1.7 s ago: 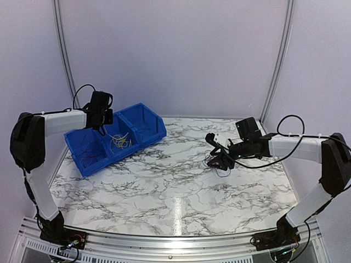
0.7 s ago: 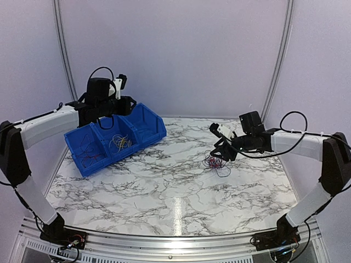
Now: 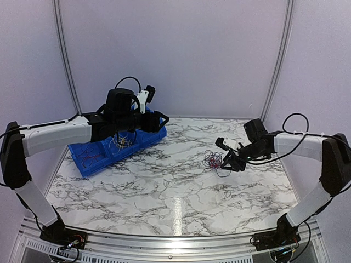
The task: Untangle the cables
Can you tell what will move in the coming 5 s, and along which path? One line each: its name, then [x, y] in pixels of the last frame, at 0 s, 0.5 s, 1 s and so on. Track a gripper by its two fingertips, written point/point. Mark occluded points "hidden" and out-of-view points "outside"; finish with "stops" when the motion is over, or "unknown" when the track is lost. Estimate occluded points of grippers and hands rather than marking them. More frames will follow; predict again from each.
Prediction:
blue cable: [215, 164] [214, 164] [213, 163] [209, 160] [200, 173] [197, 180] [196, 181] [194, 179] [185, 174] [148, 151] [122, 137]
blue cable: [213, 161] [212, 161] [212, 162] [211, 162] [198, 185] [200, 187] [200, 187] [200, 188] stops
red cable: [213, 160] [212, 161] [211, 162] [211, 163] [197, 185] [199, 186] [199, 186] [199, 187] [199, 189] stops
red cable: [213, 161] [212, 162] [212, 162] [211, 163] [198, 186] [199, 187] [200, 187] [200, 188] [199, 190] stops
robot's left gripper: [156, 117]/[168, 120] [156, 117]/[168, 120] [157, 118]/[167, 120] [157, 126]/[168, 130] [146, 143]/[156, 149] [162, 156]/[172, 168] [180, 159]/[185, 170] [182, 165]/[183, 165] [157, 160]/[157, 160] [130, 137]/[130, 137] [103, 119]/[103, 119]
robot's right gripper: [221, 168]/[223, 161] [214, 178]/[217, 173] [215, 175]/[217, 173] [206, 156]/[206, 156] [200, 144]/[200, 144] [191, 172]/[191, 171] [191, 176]/[191, 176] [190, 178]/[189, 177] [189, 181]/[190, 176] [191, 183]/[191, 182] [192, 184]/[192, 182]

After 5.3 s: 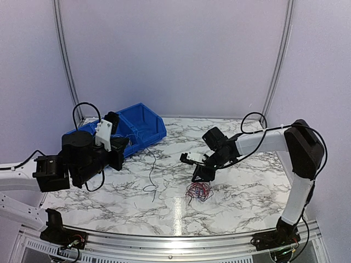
blue cable: [147, 164] [149, 156] [152, 129] [152, 116] [146, 125] [144, 130] stops
robot's left gripper: [127, 140]/[128, 140] [140, 134]/[140, 134] [141, 105]/[141, 105] [140, 95]/[140, 95] [127, 106]/[134, 105] [131, 108]/[140, 107] [171, 170]/[180, 176] [181, 185]/[189, 191] [182, 187]/[188, 191] [182, 187]/[188, 190] [187, 190]/[189, 191]
robot's right gripper: [193, 181]/[194, 176] [202, 159]/[204, 151] [207, 160]/[210, 152] [208, 160]/[212, 152] [208, 162]/[211, 154] [208, 162]/[211, 154] [208, 164]/[211, 156] stops

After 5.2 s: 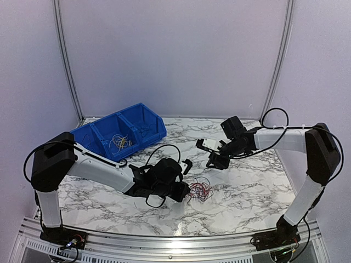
blue cable: [200, 190] [200, 191] [194, 188] [184, 180] [168, 180] [183, 173] [181, 181] [174, 189] [173, 192] [179, 186] [190, 175]
red cable: [199, 191] [196, 192] [187, 187] [175, 176] [162, 168] [181, 163] [186, 167] [173, 179] [169, 182] [147, 165] [109, 137]
red cable: [200, 192] [199, 192] [199, 190] [199, 184] [191, 172] [224, 165] [234, 156] [203, 167] [195, 168] [182, 163] [161, 156]
robot's left gripper: [187, 190]/[189, 191] [184, 191]/[184, 191] [175, 185]/[175, 185] [141, 163]/[141, 163] [126, 159]/[126, 159] [131, 154]/[131, 154] [130, 174]/[130, 174] [137, 184]/[137, 184] [137, 185]/[137, 185] [133, 185]/[134, 185] [60, 118]/[60, 118]
robot's right gripper: [207, 166]/[210, 158] [194, 182]/[194, 173] [197, 184]/[197, 183] [195, 176]/[195, 175] [188, 164]/[188, 164] [230, 162]/[232, 159] [242, 145]/[247, 140] [201, 157]/[203, 147] [173, 198]/[171, 185] [168, 196]/[168, 191] [187, 176]/[187, 173]

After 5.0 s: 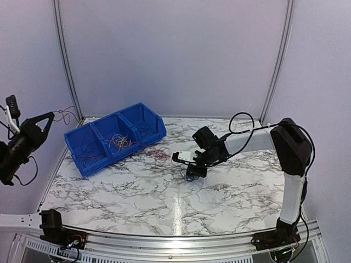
blue cable: [190, 174] [213, 162] [216, 162] [216, 162] [216, 162] hidden [216, 162] stops
red cable: [106, 135] [74, 153] [97, 152] [118, 138] [116, 134] [83, 102] [65, 83] [52, 81] [51, 89] [56, 101] [71, 106]
red cable: [160, 155] [77, 193] [96, 196] [122, 192] [144, 192] [141, 192] [159, 182] [183, 171] [193, 167] stops
robot's left gripper: [55, 115]/[55, 115] [59, 112]/[59, 112] [86, 107]/[86, 107] [105, 87]/[105, 87] [89, 85]/[89, 85] [39, 27]/[39, 27] outside outside [37, 18]/[37, 18] [46, 23]/[46, 23] [53, 40]/[53, 40]
robot's right gripper: [189, 174]/[190, 171] [214, 163]/[217, 159] [199, 151]/[203, 139] [146, 166]/[148, 150] [131, 191]/[132, 184] [132, 197]/[133, 194] [147, 184]/[149, 181] [176, 168]/[178, 165] [185, 163]/[189, 158] [186, 157]/[190, 151] [187, 157]/[191, 152]

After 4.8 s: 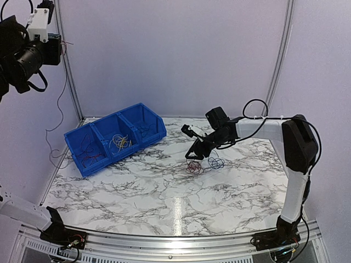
red cable: [59, 109] [85, 102] [76, 105] [69, 109] [81, 136] [86, 151] [89, 155] [89, 155] [89, 155] hidden hidden
red cable: [194, 168] [194, 168] [194, 168] [194, 168] [194, 169] [194, 169] [194, 167] [195, 168] [195, 165] [191, 164] [186, 163]
robot's left gripper: [56, 38]/[56, 38] [54, 54]/[54, 54] [51, 54]/[51, 54] [50, 46]/[50, 46] [64, 90]/[64, 90] [79, 133]/[79, 133] [76, 135]/[85, 133] [107, 132]/[117, 133] [135, 155]/[147, 158] [159, 157]/[170, 159] [176, 154]/[183, 156]
robot's right gripper: [187, 157]/[191, 151] [186, 158]/[190, 152] [186, 160]/[190, 155] [186, 161]/[190, 155] [187, 165]/[190, 159] [187, 165]/[190, 159] [190, 157]/[194, 151] [195, 163]/[199, 158] [191, 163]/[193, 161] [191, 158]/[191, 158] [187, 158]/[187, 158]

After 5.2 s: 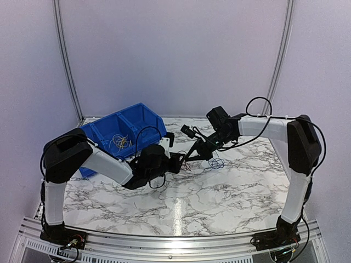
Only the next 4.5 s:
red cable: [184, 162] [183, 148] [181, 143] [191, 138] [204, 136] [190, 157] [187, 160] [185, 162] [179, 163] [176, 163]
robot's left gripper: [180, 156]/[185, 156] [185, 157]/[186, 158] [179, 166]/[179, 166] [146, 161]/[146, 161] [114, 139]/[114, 139] [130, 146]/[139, 151] [161, 145]/[170, 154] [178, 144]/[179, 145] [179, 141]/[179, 141] [172, 135]/[172, 135]
robot's right gripper: [185, 160]/[185, 160] [188, 131]/[188, 131] [198, 116]/[198, 116] [212, 116]/[212, 116] [215, 132]/[215, 132] [197, 144]/[197, 144] [185, 150]/[185, 150] [185, 152]/[185, 152] [182, 154]/[180, 147] [175, 162]/[174, 160]

